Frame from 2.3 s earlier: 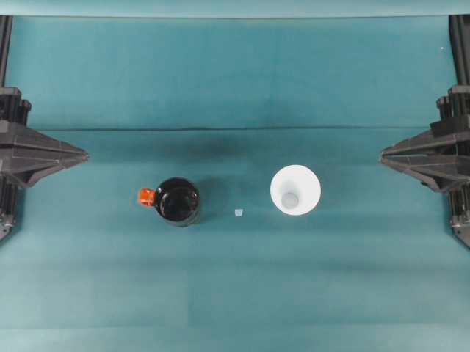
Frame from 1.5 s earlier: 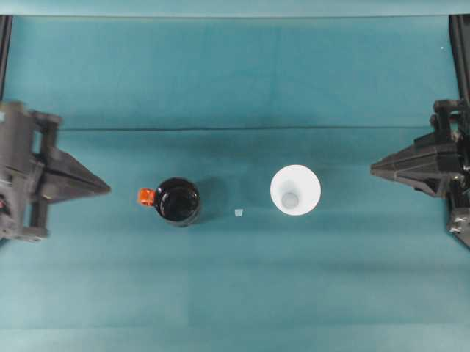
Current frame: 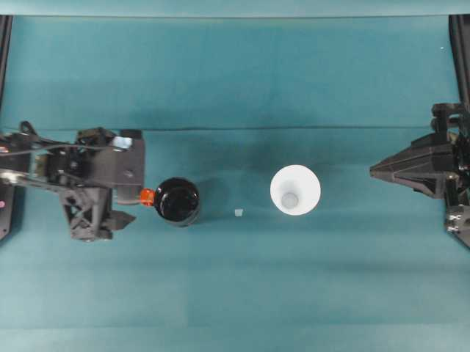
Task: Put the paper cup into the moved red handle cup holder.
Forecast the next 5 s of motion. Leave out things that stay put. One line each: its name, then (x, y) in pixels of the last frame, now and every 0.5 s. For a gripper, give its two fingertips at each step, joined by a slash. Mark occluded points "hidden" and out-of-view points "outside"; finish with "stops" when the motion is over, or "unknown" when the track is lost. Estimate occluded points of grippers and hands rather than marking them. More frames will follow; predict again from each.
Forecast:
black cup holder with red handle: (175, 201) (175, 201) (175, 201) (175, 201) (187, 199) (209, 196) (236, 199) (239, 203) stops
robot's left gripper: (140, 176)/(136, 224) (152, 176)/(148, 221) (159, 177)/(156, 221) (158, 190)/(157, 211) (158, 202)/(157, 214) (184, 191)/(182, 204) (218, 195)/(217, 208) (220, 199)/(220, 211) (222, 200)/(221, 212) (218, 199)/(218, 211) (227, 185)/(226, 229)

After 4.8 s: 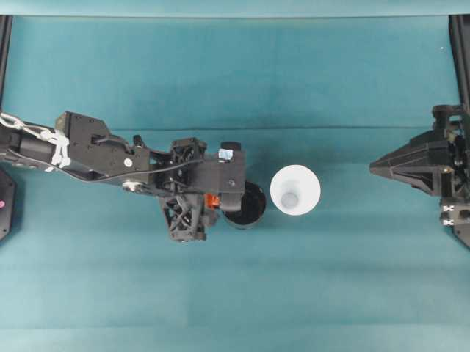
white paper cup: (295, 190) (295, 190) (295, 190) (295, 190) (295, 190) (295, 190) (295, 190) (296, 189) (294, 183) (283, 181) (268, 183)
robot's left gripper: (224, 186)/(223, 224) (224, 182)/(222, 229) (162, 171)/(154, 224) (139, 165)/(130, 219) (137, 167)/(128, 220) (135, 169)/(127, 221) (135, 168)/(127, 219) (135, 168)/(127, 220) (136, 169)/(128, 219) stops
robot's right gripper: (376, 166)/(376, 166) (376, 170)/(376, 169) (376, 172)/(376, 170) (352, 195)/(360, 157) (300, 190)/(322, 150) (291, 193)/(316, 156) (294, 189)/(318, 156) (303, 176)/(303, 175) (301, 173)/(301, 173) (269, 156)/(269, 156) (248, 169)/(248, 169)

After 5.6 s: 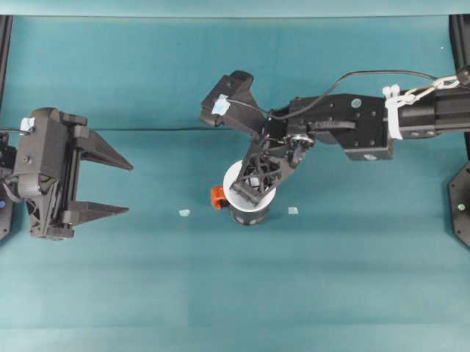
white paper cup: (249, 186) (249, 202) (253, 208) stops
robot's right gripper: (255, 170)/(255, 170) (254, 185)/(254, 185) (248, 191)/(257, 178) (237, 209)/(263, 171) (220, 189)/(246, 149) (235, 196)/(255, 148) (260, 197)/(269, 141) (310, 198)/(311, 143) (314, 204)/(316, 150) (314, 204)/(316, 150) (311, 201)/(312, 147)

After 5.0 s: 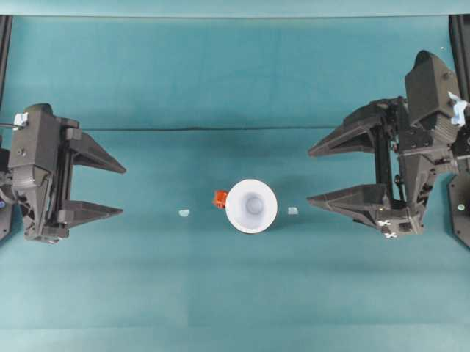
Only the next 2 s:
robot's right gripper: (311, 201)/(312, 147) (311, 201)/(312, 147) (309, 203)/(310, 149) (303, 205)/(306, 152) (303, 205)/(305, 153)

